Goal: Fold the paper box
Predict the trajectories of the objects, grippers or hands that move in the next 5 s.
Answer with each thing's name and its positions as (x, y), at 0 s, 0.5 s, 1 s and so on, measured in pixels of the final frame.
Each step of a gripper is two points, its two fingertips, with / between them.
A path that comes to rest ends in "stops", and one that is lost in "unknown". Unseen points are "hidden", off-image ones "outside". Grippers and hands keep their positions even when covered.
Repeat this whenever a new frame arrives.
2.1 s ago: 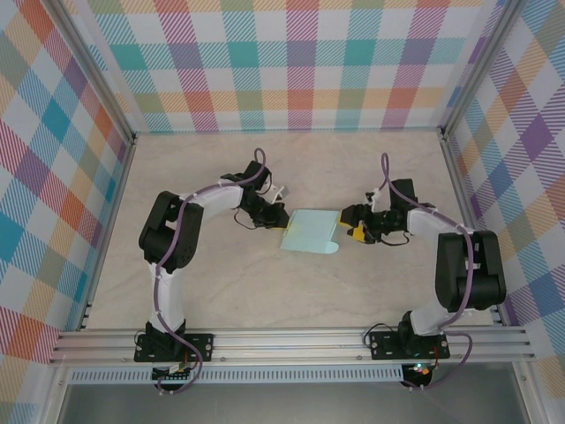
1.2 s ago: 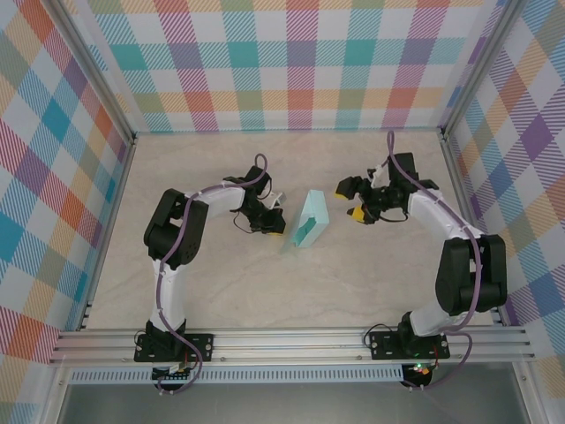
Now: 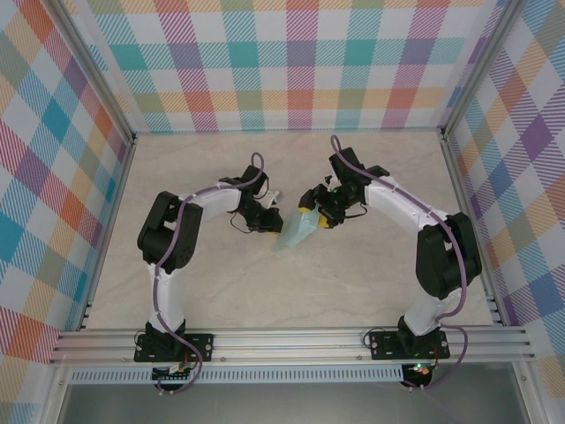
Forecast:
light blue paper box: (298, 228) (305, 216) (319, 207) (320, 210) (321, 214) (312, 226) (302, 237) (300, 236) (298, 234) stops
robot's left gripper: (278, 231)/(280, 231) (253, 192)/(269, 200) (289, 192)/(301, 220) (303, 204)/(309, 230) (303, 211)/(307, 227) (295, 222)/(297, 235) (289, 231)/(288, 244) (288, 230)/(288, 242) (289, 228)/(289, 240) (291, 224)/(292, 236) (291, 223)/(294, 236)
robot's right gripper: (300, 211)/(314, 222) (316, 207)/(323, 218) (334, 196)/(337, 210) (329, 203)/(332, 217) (324, 204)/(329, 220) (329, 204)/(337, 228) (340, 223)/(353, 226) (328, 222)/(333, 213) (322, 228)/(326, 222) (323, 219)/(324, 218) (321, 216)/(322, 216)

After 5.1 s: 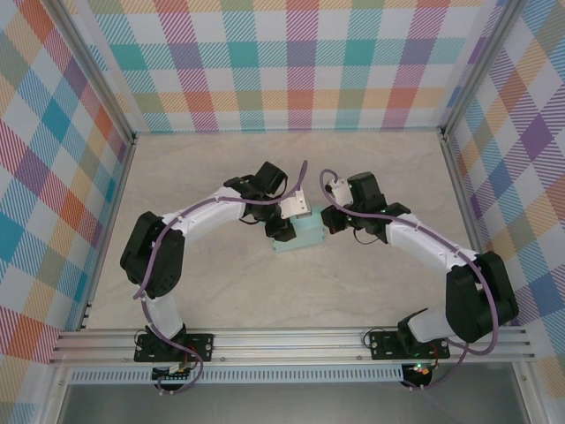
robot's left gripper: (292, 223)/(294, 235) (291, 217)/(296, 232) (290, 220)/(297, 238) (284, 219)/(293, 240) (272, 226)/(285, 249) (240, 221)/(262, 236) (243, 219)/(257, 218) (261, 238)/(270, 236) (257, 212)/(270, 219) (251, 219)/(264, 226) (263, 217)/(270, 221)
robot's right gripper: (321, 216)/(322, 216) (320, 216)/(320, 215) (319, 222)/(319, 222) (321, 225)/(321, 224) (322, 226)/(323, 226) (322, 225)/(323, 225) (323, 227)/(324, 227) (326, 227)/(326, 227) (322, 225)/(323, 225) stops

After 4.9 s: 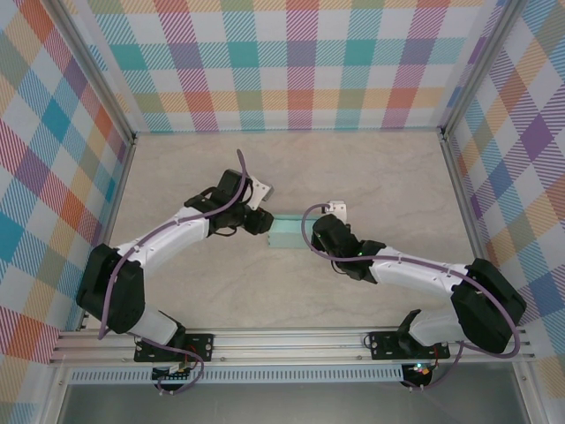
robot's right gripper: (321, 227)/(321, 227) (320, 227)/(321, 227) (319, 225)/(319, 225) (319, 225)/(320, 225) (320, 226)/(321, 226) (319, 228)/(321, 228) (318, 235)/(332, 235) (324, 230)/(341, 233) (318, 210)/(331, 230) (308, 209)/(314, 235) (307, 213)/(309, 227)

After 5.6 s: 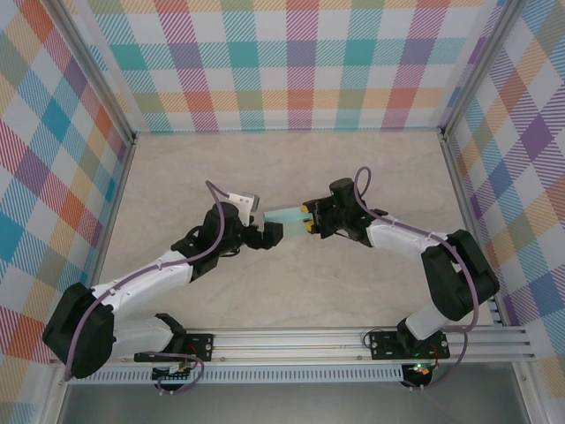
robot's left gripper: (254, 218)/(280, 225) (254, 217)/(279, 214) (247, 223)/(268, 216) (238, 232)/(257, 226) (226, 234)/(247, 226) (236, 224)/(253, 215) (239, 219)/(255, 209) (248, 221)/(261, 214) (248, 217)/(260, 211) stops
robot's right gripper: (303, 211)/(305, 222) (301, 211)/(303, 222) (299, 211)/(301, 221) (298, 209)/(300, 220) (296, 207)/(298, 217) (295, 206)/(297, 216) (294, 206)/(297, 216) (294, 206)/(297, 216) (303, 203)/(309, 217) (313, 198)/(321, 210) (306, 201)/(314, 210)

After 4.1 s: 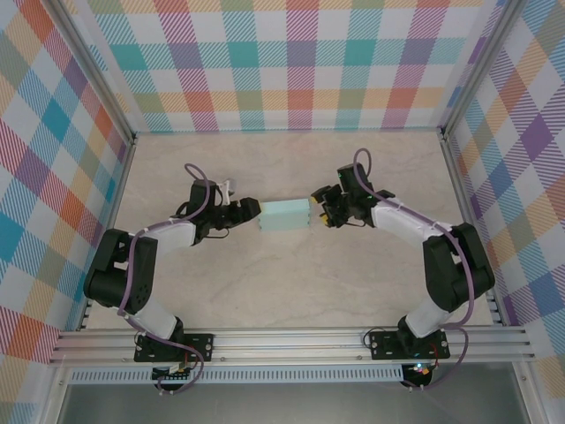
light blue paper box: (284, 215) (284, 215) (285, 215) (285, 214) (284, 213) (284, 213) (284, 213) (284, 216) (284, 221) (284, 226) (284, 231)
robot's left gripper: (248, 216)/(261, 210) (248, 215)/(261, 209) (248, 215)/(261, 209) (248, 213)/(261, 207) (249, 212)/(261, 207) (249, 212)/(262, 207) (250, 211)/(262, 206) (250, 213)/(264, 207) (219, 197)/(240, 188) (183, 198)/(212, 187) (175, 205)/(208, 204)
robot's right gripper: (313, 200)/(320, 215) (309, 202)/(316, 212) (307, 207)/(314, 215) (305, 201)/(312, 210) (309, 207)/(316, 216) (300, 179)/(316, 171) (288, 219)/(288, 197) (286, 220)/(284, 205) (285, 237)/(283, 216) (298, 241)/(296, 206) (347, 189)/(377, 170)

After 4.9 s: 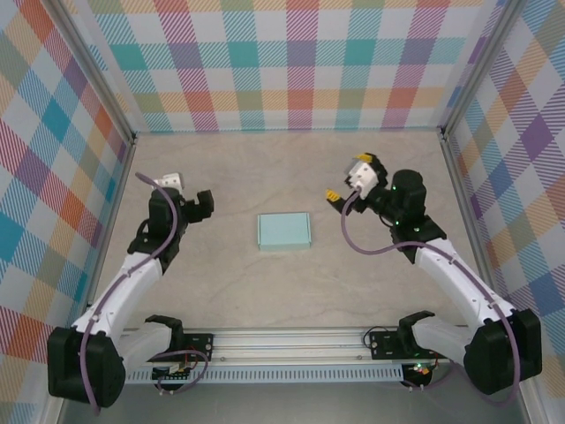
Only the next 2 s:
robot's left gripper: (172, 199)/(204, 194) (187, 208)/(218, 211) (179, 213)/(208, 211) stops
robot's right gripper: (328, 190)/(352, 161) (371, 208)/(401, 205) (374, 209)/(403, 209) (372, 202)/(401, 201) (372, 203)/(400, 202)

